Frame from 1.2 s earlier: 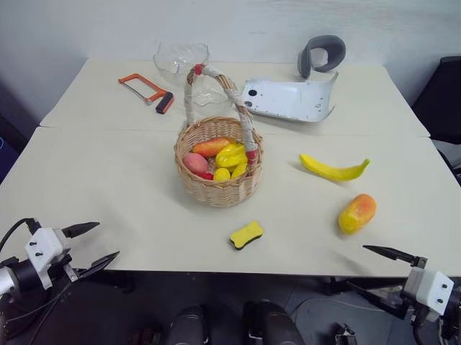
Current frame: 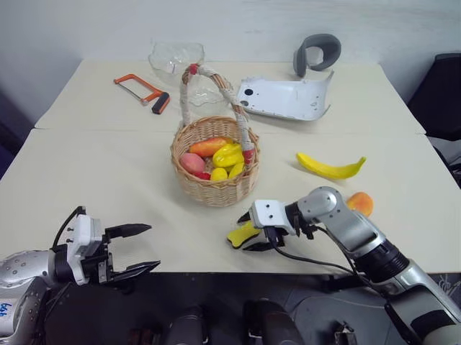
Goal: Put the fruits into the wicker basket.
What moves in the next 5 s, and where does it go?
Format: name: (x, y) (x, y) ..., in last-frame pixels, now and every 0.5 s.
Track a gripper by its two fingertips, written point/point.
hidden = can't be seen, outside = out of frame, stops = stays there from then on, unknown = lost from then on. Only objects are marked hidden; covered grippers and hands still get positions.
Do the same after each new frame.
yellow and black sponge: (244, 235) (357, 209) (448, 196) (456, 225) hidden (458, 222) hidden (452, 221) (453, 221) (456, 221) hidden
orange-yellow mango: (354, 212) (357, 213) (358, 214) (354, 212) (357, 217) (325, 210) (259, 175) (212, 137) (212, 158) (212, 163) (212, 163)
left gripper: (152, 227)/(161, 262) (180, 208)/(191, 243) (198, 193)/(210, 228) (197, 193)/(208, 228) (190, 191)/(201, 225) (177, 192)/(190, 225) (158, 189)/(175, 220) (145, 192)/(167, 220) (163, 178)/(183, 207) (184, 160)/(202, 191) (193, 163)/(208, 194)
right gripper: (237, 222)/(242, 249) (353, 202)/(346, 212) (441, 180)/(424, 181) outside (365, 195)/(364, 200) (313, 199)/(306, 210) (255, 167)/(244, 185) (211, 134)/(201, 149) (283, 168)/(260, 187) (362, 203)/(339, 227) (344, 172)/(328, 198)

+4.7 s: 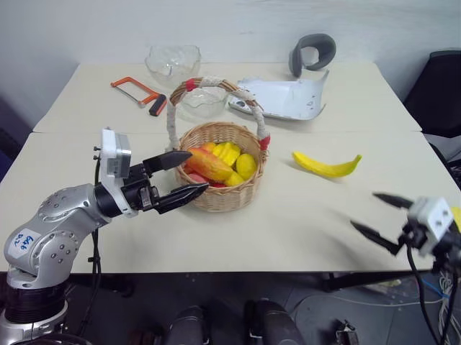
orange-yellow mango: (208, 164) (215, 163) (212, 163) (207, 163) (212, 160) (210, 161) (207, 161) (210, 162) (275, 136) (328, 136) (364, 143)
yellow banana: (327, 167) (334, 168) (333, 170) (322, 184) (215, 164) (198, 169) (200, 172) (204, 174) (270, 145) (317, 145) (348, 152)
wicker basket with handle: (219, 158) (226, 157) (223, 157) (218, 157) (221, 156) (220, 156) (216, 156) (220, 158) (293, 135) (341, 139) (372, 149)
left gripper: (192, 154)/(209, 184) (194, 170)/(208, 201) (190, 174)/(205, 205) (181, 179)/(197, 209) (157, 193)/(176, 219) (152, 192)/(173, 217) (144, 188)/(165, 213) (149, 188)/(170, 213) (190, 182)/(206, 212) (201, 177)/(214, 208) (199, 185)/(208, 214)
right gripper: (372, 194)/(350, 221) (326, 157)/(314, 183) (337, 162)/(326, 187) (325, 185)/(321, 201) (222, 168)/(214, 185) (205, 177)/(205, 213) (270, 143)/(264, 171) (253, 141)/(250, 152) (326, 127)/(321, 133) (378, 134)/(356, 142) (418, 147)/(377, 165)

